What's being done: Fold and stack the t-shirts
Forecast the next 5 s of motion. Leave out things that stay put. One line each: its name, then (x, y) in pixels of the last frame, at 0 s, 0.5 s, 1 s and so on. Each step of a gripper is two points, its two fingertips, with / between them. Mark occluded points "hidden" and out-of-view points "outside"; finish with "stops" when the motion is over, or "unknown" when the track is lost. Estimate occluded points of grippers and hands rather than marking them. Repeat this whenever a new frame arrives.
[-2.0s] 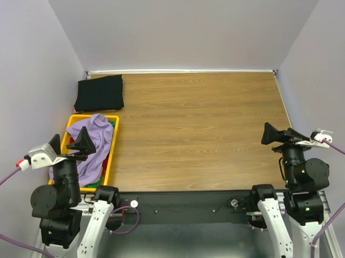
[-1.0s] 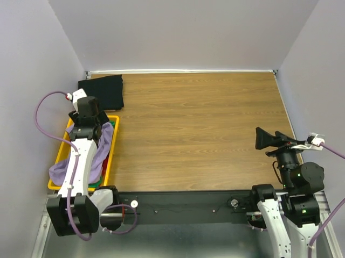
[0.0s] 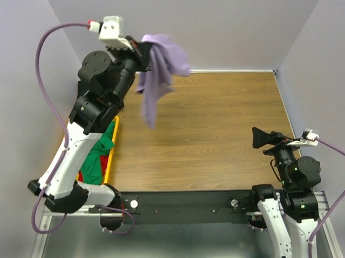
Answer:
lavender t-shirt: (160, 72) (180, 134) (176, 154) (176, 154) (176, 153) (184, 148) (197, 139) (200, 135) (194, 130) (189, 124) (189, 124)
robot's left gripper: (149, 40)/(149, 40) (145, 74)/(162, 75) (146, 122)/(160, 122) (157, 149)/(164, 148) (145, 152)/(151, 149) (140, 135)/(147, 133) (137, 113)/(146, 111) (115, 110)/(131, 105) (115, 120)/(130, 116) (123, 122)/(138, 119) (135, 142)/(148, 140)
robot's right gripper: (255, 127)/(271, 130) (255, 124)/(271, 127) (230, 126)/(243, 130) (220, 141)/(227, 144) (216, 137)/(221, 140) (241, 114)/(241, 114) (232, 108)/(239, 111) (187, 164)/(195, 163) (148, 143)/(155, 142) (169, 122)/(176, 122) (205, 140)/(213, 141)

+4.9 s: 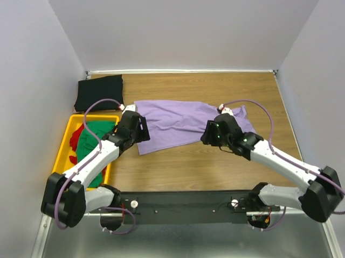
lavender t-shirt: (189, 124) (189, 124) (189, 124) (190, 123) (196, 121) (196, 121) (195, 121) (195, 121) (194, 120) stops
robot's left gripper: (135, 137)/(148, 135) (138, 149)/(146, 148) (137, 151)/(145, 150) (143, 149)/(143, 149) (140, 128)/(140, 128) (138, 126)/(138, 126) (137, 125)/(137, 125) (136, 125)/(136, 125) (133, 123)/(133, 123) stops
robot's right gripper: (201, 138)/(209, 138) (208, 142)/(216, 144) (209, 145)/(217, 147) (213, 141)/(223, 143) (238, 131)/(248, 137) (248, 128)/(254, 135) (251, 129)/(256, 134) (250, 133)/(250, 133) (264, 95)/(268, 98) (258, 126)/(262, 130) (252, 137)/(257, 141)

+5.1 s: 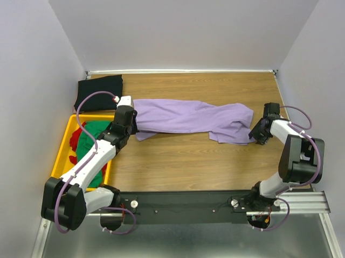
lavender t-shirt: (193, 119) (193, 119) (194, 118) (202, 106) (214, 83) (202, 112) (197, 140) (191, 134) (191, 133) (190, 134) (189, 136)
robot's left gripper: (133, 124)/(133, 124) (134, 124)/(134, 124) (134, 125)/(134, 125) (135, 80)/(135, 80) (95, 45)/(95, 45) (68, 57)/(68, 57) (131, 83)/(131, 83) (143, 91)/(143, 91) (139, 83)/(139, 83) (136, 83)/(136, 83) (135, 86)/(135, 86)
robot's right gripper: (251, 138)/(256, 142) (251, 139)/(255, 141) (253, 138)/(253, 138) (279, 79)/(279, 79) outside outside (279, 71)/(279, 71) (253, 99)/(253, 99) (257, 90)/(257, 90) (258, 103)/(258, 103) (257, 113)/(257, 113)

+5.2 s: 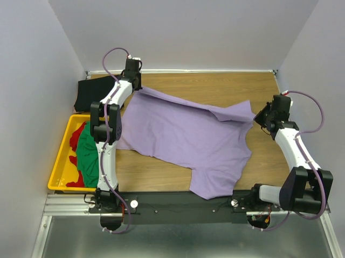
robot's left gripper: (134, 87)/(134, 87) (131, 95)/(131, 95) (130, 100)/(130, 100) (130, 101)/(130, 101) (125, 101)/(131, 101) (131, 94)/(132, 94) (133, 102)/(133, 102) stops
robot's right gripper: (256, 118)/(256, 118) (252, 131)/(252, 131) (251, 135)/(251, 135) (249, 136)/(249, 136) (249, 137)/(249, 137) (249, 134)/(249, 134) (249, 136)/(249, 136) (245, 138)/(245, 138) (242, 140)/(242, 140) (238, 140)/(238, 140) (233, 149)/(233, 149)

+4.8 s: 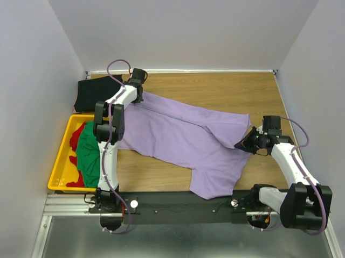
robot's left gripper: (133, 102)/(133, 102) (133, 102)/(134, 102) (133, 102)/(134, 102) (133, 102)/(133, 102) (133, 102)/(133, 102) (133, 102)/(133, 102) (133, 101)/(133, 101) (128, 93)/(137, 92) (127, 98)/(139, 97) (121, 117)/(133, 116) (121, 116)/(133, 114)
robot's right gripper: (235, 146)/(235, 146) (233, 149)/(233, 149) (233, 140)/(238, 144) (249, 118)/(253, 121) (248, 116)/(250, 118) (252, 117)/(252, 117) (254, 115)/(254, 115) (257, 103)/(259, 105) (233, 125)/(237, 126) (229, 143)/(233, 144) (229, 143)/(232, 144)

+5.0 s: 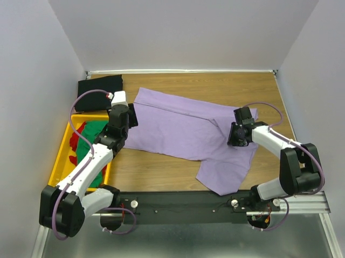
robot's right gripper: (229, 143)/(232, 144) (233, 141)/(237, 142) (237, 147)/(241, 149) (237, 146)/(238, 147) (236, 144)/(238, 145) (236, 141)/(238, 143) (236, 145)/(238, 146) (237, 139)/(237, 139) (232, 110)/(232, 110) (232, 101)/(232, 101) (233, 95)/(234, 96)

